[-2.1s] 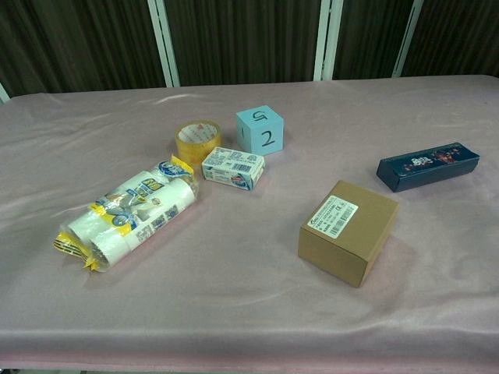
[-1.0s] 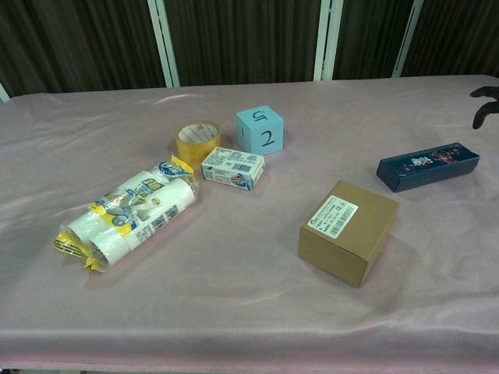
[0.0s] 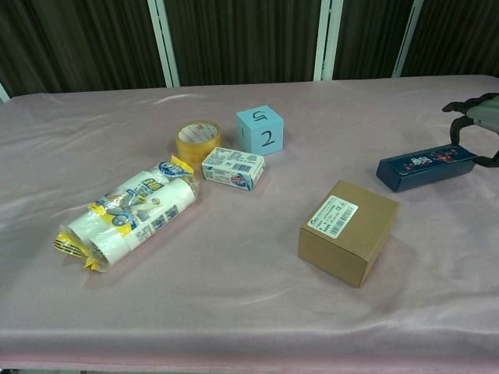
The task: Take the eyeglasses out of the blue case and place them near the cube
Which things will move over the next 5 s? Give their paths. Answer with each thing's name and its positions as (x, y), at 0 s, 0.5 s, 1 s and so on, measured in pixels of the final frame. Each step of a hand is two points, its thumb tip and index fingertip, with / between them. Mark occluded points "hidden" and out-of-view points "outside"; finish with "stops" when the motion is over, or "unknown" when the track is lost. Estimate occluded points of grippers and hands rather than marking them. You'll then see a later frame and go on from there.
dark blue glasses case: (426, 168) (423, 166) (418, 163) (412, 161) (410, 162) (410, 162) (410, 162) (406, 164) (392, 177) (422, 196) (455, 198)
wire-frame eyeglasses: hidden hidden hidden hidden hidden hidden hidden hidden hidden (439, 191) (468, 185)
five-fingered robot hand: (475, 160)/(455, 144) (467, 155)/(451, 145) (455, 145)/(444, 139) (436, 140)/(424, 118) (433, 140)/(414, 111) (435, 138)/(409, 115) (419, 180)/(394, 160) (399, 194)/(377, 170) (431, 223)/(399, 198) (495, 247)/(460, 213) (497, 234)/(497, 203)

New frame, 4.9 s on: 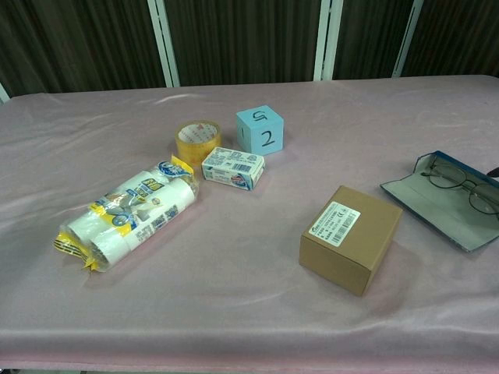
dark blue glasses case: (451, 199) (467, 193) (468, 184) (468, 184) (468, 184) (467, 184) (466, 184) (460, 172) (454, 157) (444, 168) (456, 160)
wire-frame eyeglasses: (468, 186) (467, 178) (459, 171) (459, 171) (459, 171) (459, 171) (458, 171) (451, 156) (450, 139) (454, 180) (472, 204)
five-fingered robot hand: (497, 234)/(497, 203) outside (497, 182)/(482, 157) (497, 146)/(483, 127) (464, 155)/(449, 141) (462, 159)/(449, 147) (458, 161)/(450, 153) (453, 145)/(446, 137) (449, 126)/(442, 117) (440, 138)/(432, 128) (458, 133)/(449, 121)

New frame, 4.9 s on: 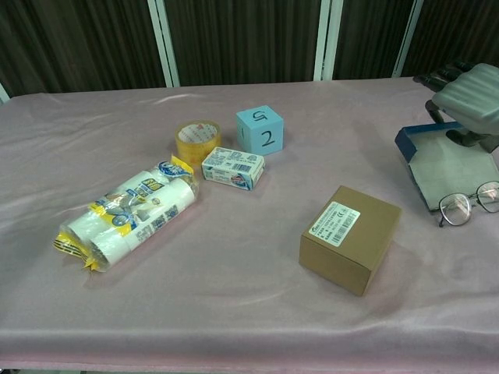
dark blue glasses case: (448, 162) (489, 150) (480, 152) stops
wire-frame eyeglasses: (473, 203) (472, 205) (472, 205) (472, 205) (472, 205) (472, 205) (472, 206) (449, 187) (371, 165) (314, 169) (305, 175)
five-fingered robot hand: (448, 134)/(441, 123) (497, 129)/(483, 112) (480, 147)/(476, 113) (494, 196)/(460, 166) (485, 200)/(462, 183) (477, 203)/(465, 194) (474, 201)/(468, 196) (449, 182)/(446, 179) (371, 162)/(368, 158) (318, 162)/(310, 157) (334, 157)/(320, 124)

